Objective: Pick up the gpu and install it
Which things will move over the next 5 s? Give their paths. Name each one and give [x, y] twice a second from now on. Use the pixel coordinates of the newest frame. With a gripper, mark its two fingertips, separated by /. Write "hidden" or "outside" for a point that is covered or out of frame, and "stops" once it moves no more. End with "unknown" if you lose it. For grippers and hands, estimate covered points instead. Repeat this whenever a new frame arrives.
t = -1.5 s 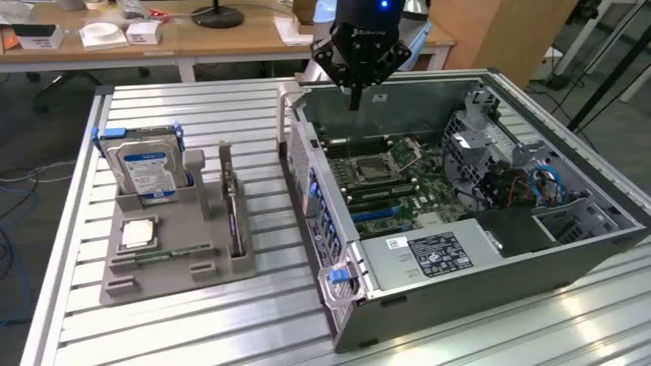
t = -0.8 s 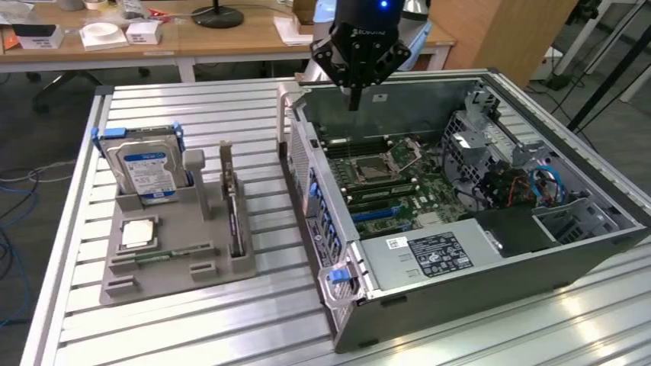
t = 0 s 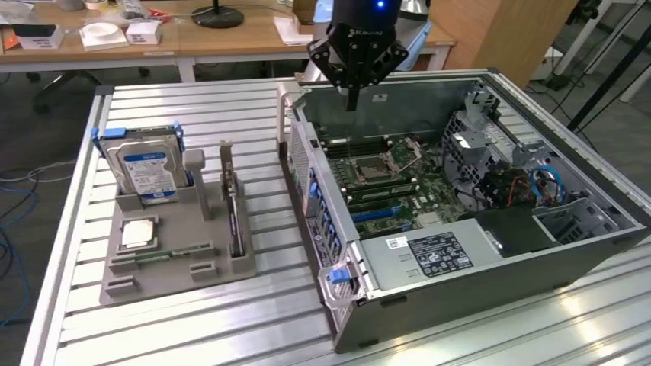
gripper: [349, 108]/[349, 108] [348, 109]/[347, 109] [346, 109]/[345, 109] [344, 109]/[344, 109] [342, 109]/[342, 109] [341, 110]/[341, 110] [339, 110]/[339, 110] [338, 110]/[337, 110] stops

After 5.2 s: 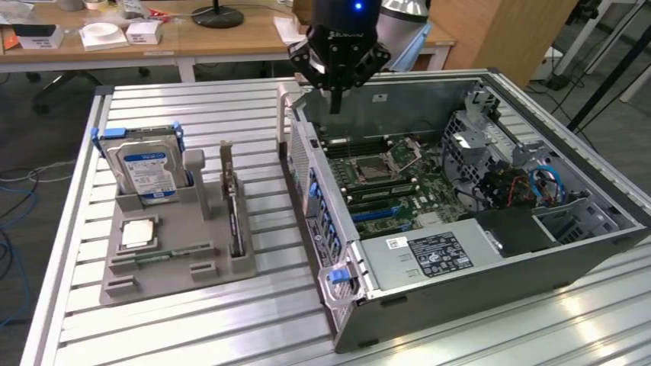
gripper: [333, 111]/[333, 111] [331, 111]/[331, 111] [330, 112]/[330, 112] [328, 112]/[328, 112] [326, 112]/[326, 113] [325, 113]/[324, 113] [323, 113]/[323, 113] [322, 113]/[321, 113] stops

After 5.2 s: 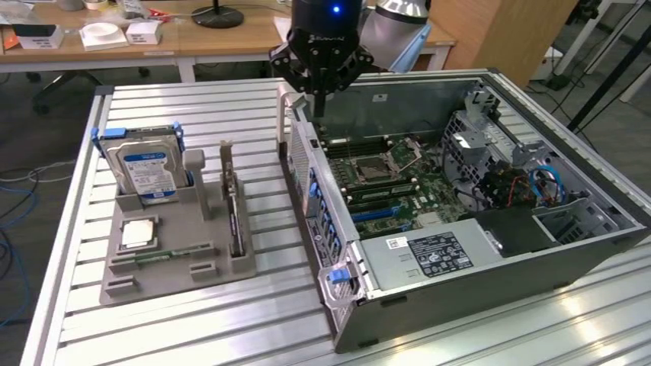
gripper: [317, 114]/[317, 115] [316, 115]/[316, 115] [315, 115]/[315, 115] [314, 115]/[314, 115] [313, 116]/[313, 116] [312, 116]/[311, 116] [311, 116]/[310, 116] [309, 117]/[308, 117] [307, 117]/[306, 117] stops

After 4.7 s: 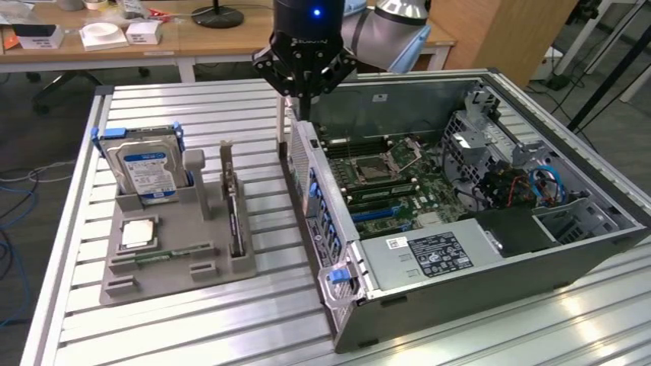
gripper: [303, 118]/[303, 118] [301, 118]/[300, 118] [298, 119]/[298, 119] [296, 119]/[296, 119] [294, 119]/[293, 119] [292, 120]/[291, 120] [289, 120]/[288, 120] [286, 121]/[286, 121] [284, 121]/[283, 121] stops

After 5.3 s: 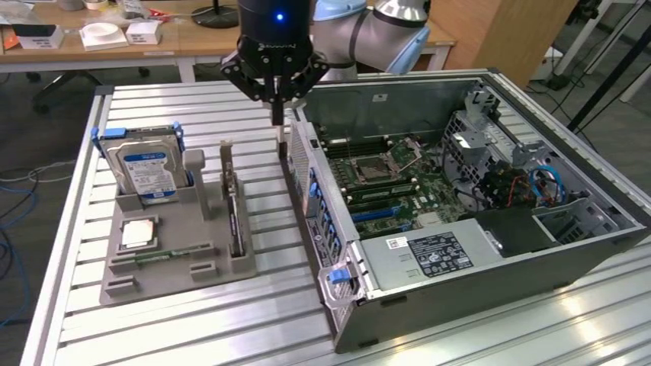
gripper: [277, 122]/[277, 122] [275, 123]/[274, 123] [272, 123]/[272, 123] [269, 124]/[269, 124] [267, 125]/[266, 125] [264, 125]/[264, 125] [261, 126]/[261, 126] [257, 126]/[257, 126] [253, 127]/[253, 127] [249, 128]/[249, 128] [245, 129]/[245, 129]

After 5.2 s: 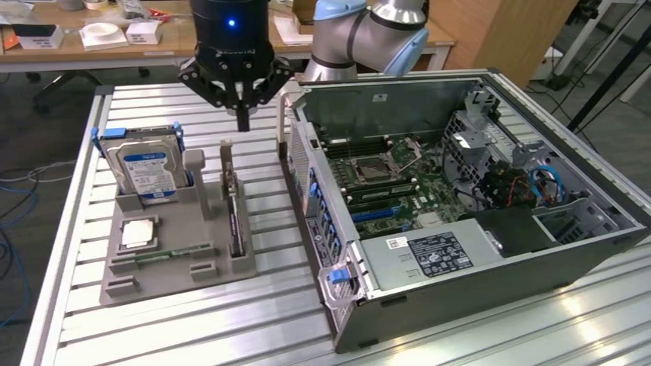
gripper: [244, 129]/[243, 129] [240, 129]/[240, 129] [236, 130]/[236, 130] [233, 131]/[233, 131] [230, 131]/[229, 131] [226, 132]/[226, 132] [223, 132]/[223, 132] stops

